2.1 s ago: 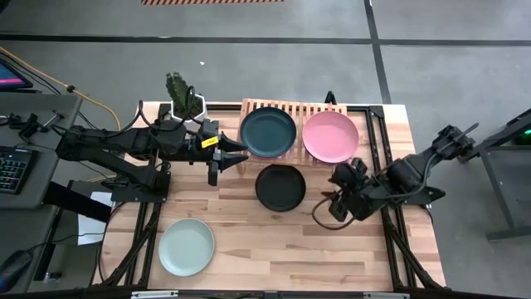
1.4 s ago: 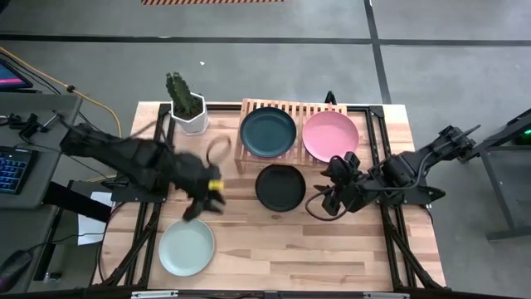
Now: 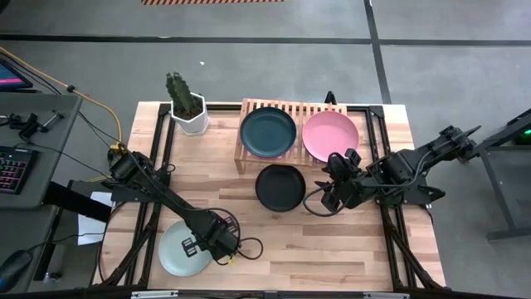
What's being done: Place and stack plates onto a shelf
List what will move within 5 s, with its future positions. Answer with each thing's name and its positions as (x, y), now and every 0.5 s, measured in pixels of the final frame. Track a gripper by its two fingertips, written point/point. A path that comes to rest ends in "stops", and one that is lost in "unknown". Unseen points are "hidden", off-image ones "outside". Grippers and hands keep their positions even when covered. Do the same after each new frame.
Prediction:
pale blue plate: (186, 248) (187, 253) (200, 250) (229, 204) (265, 133) (272, 127) (270, 129) stops
robot's left gripper: (214, 239)/(209, 242) (215, 242)/(214, 243) (212, 235)/(212, 235) (233, 181)/(233, 181) (239, 100)/(239, 100) (252, 113)/(252, 113) (250, 109)/(250, 109) (247, 106)/(251, 109) (253, 104)/(257, 110) (239, 144)/(238, 151) (236, 141)/(236, 148)
robot's right gripper: (316, 182)/(322, 172) (316, 182)/(322, 171) (316, 181)/(323, 170) (316, 179)/(323, 169) (316, 179)/(323, 168) (316, 179)/(323, 168) (316, 179)/(323, 169) (316, 179)/(323, 169) (316, 179)/(323, 169) (311, 180)/(318, 171) (314, 204)/(323, 202)

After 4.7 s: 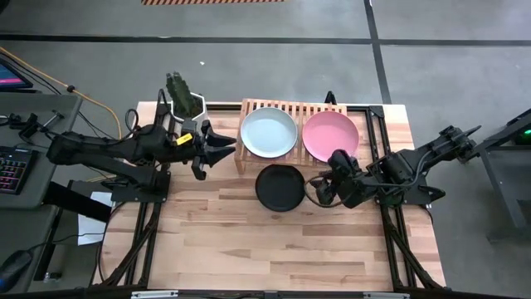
black plate: (280, 188) (280, 188) (280, 188) (281, 196) (287, 216) (293, 180) (299, 157) (300, 147) (332, 135) (340, 133) (334, 134)
robot's right gripper: (311, 182)/(319, 175) (308, 212)/(317, 213) (299, 195)/(308, 198) (301, 195)/(305, 196) (306, 216)/(306, 216) (317, 159)/(317, 159) (326, 137)/(326, 137) (320, 141)/(320, 141) (361, 122)/(361, 122) (368, 129)/(368, 129) (360, 132)/(360, 132)

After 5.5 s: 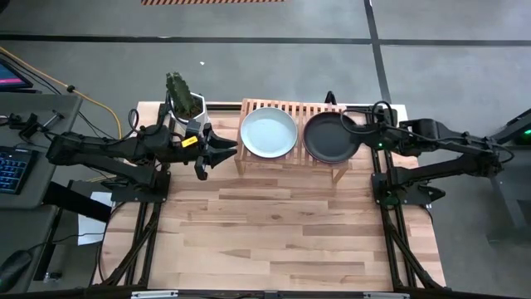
robot's left gripper: (238, 144)/(237, 150) (238, 144)/(237, 150) (238, 145)/(237, 150) (235, 131)/(236, 136) (235, 128)/(234, 135) (221, 133)/(221, 134) (220, 149)/(220, 149) (211, 150)/(211, 150) (209, 159)/(209, 159) (212, 174)/(212, 174) (213, 175)/(213, 175)
robot's right gripper: (358, 130)/(362, 131) (347, 119)/(355, 117) (323, 141)/(324, 132) (323, 142)/(325, 132) (323, 142)/(324, 132) (322, 144)/(324, 134) (322, 145)/(324, 137) (322, 146)/(324, 137) (322, 146)/(325, 138) (322, 147)/(325, 140) (323, 156)/(326, 148)

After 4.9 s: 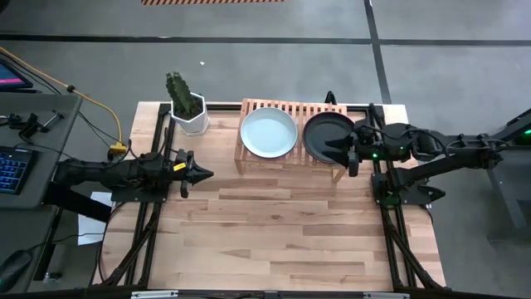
robot's right gripper: (323, 152)/(325, 144) (340, 162)/(340, 161) (331, 169)/(331, 169) (340, 164)/(340, 164) (342, 168)/(342, 168) (335, 174)/(335, 174) stops

